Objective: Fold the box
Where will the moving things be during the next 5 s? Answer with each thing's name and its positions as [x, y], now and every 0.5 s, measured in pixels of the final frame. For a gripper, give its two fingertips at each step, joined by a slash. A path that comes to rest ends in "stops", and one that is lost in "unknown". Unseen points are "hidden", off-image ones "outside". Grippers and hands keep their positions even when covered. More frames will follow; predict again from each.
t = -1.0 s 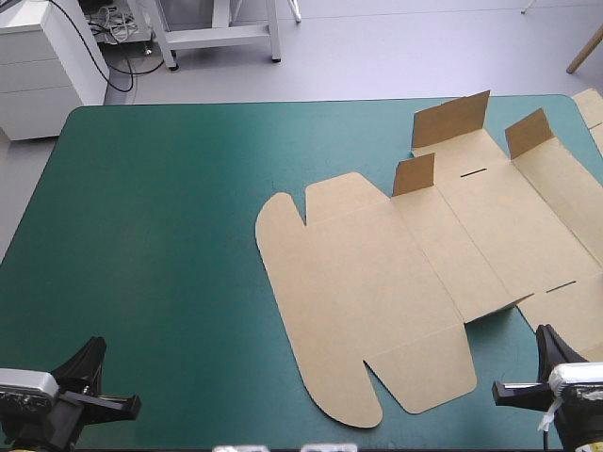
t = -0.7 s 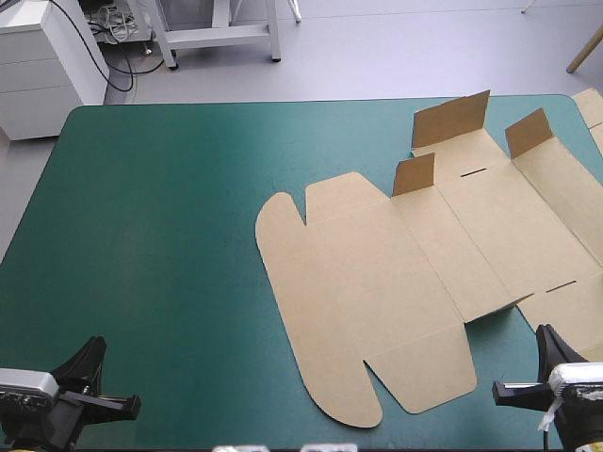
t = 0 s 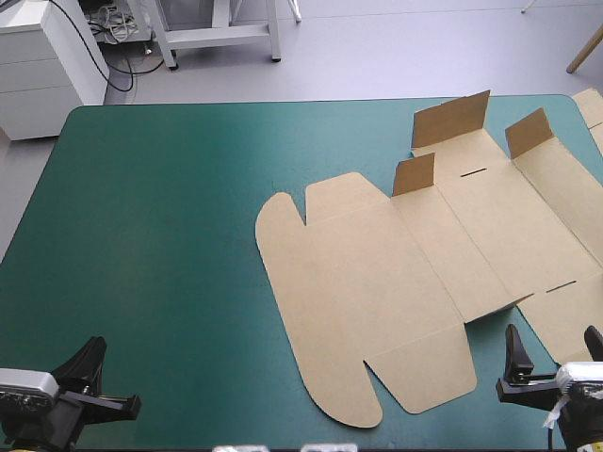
flat brown cardboard box blank: [444, 253] [444, 253] [444, 253] [444, 253] [438, 251] [395, 252] [332, 274] [311, 286] stops
right gripper: [511, 325]/[592, 327] [513, 312]/[581, 339] [509, 255]/[544, 307] [486, 286]/[520, 328] [491, 299]/[501, 307] [451, 267]/[459, 271] [366, 223]/[371, 219] [314, 213]/[317, 207] [304, 220]/[307, 200] [312, 202]/[311, 182] [324, 179]/[318, 160]

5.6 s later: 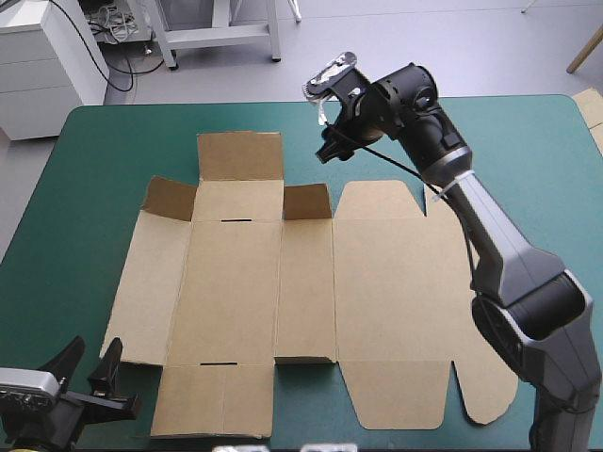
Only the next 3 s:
left gripper: [80, 337]/[118, 339] [70, 331]/[112, 333] [50, 261]/[95, 262] [78, 242]/[121, 238] [99, 269]/[131, 271] [121, 319]/[153, 300] [134, 323]/[165, 317]
right gripper: [337, 151]/[325, 135] [415, 178]/[442, 171] [461, 270]/[499, 262] [501, 325]/[539, 322] [509, 336]/[547, 333] stops

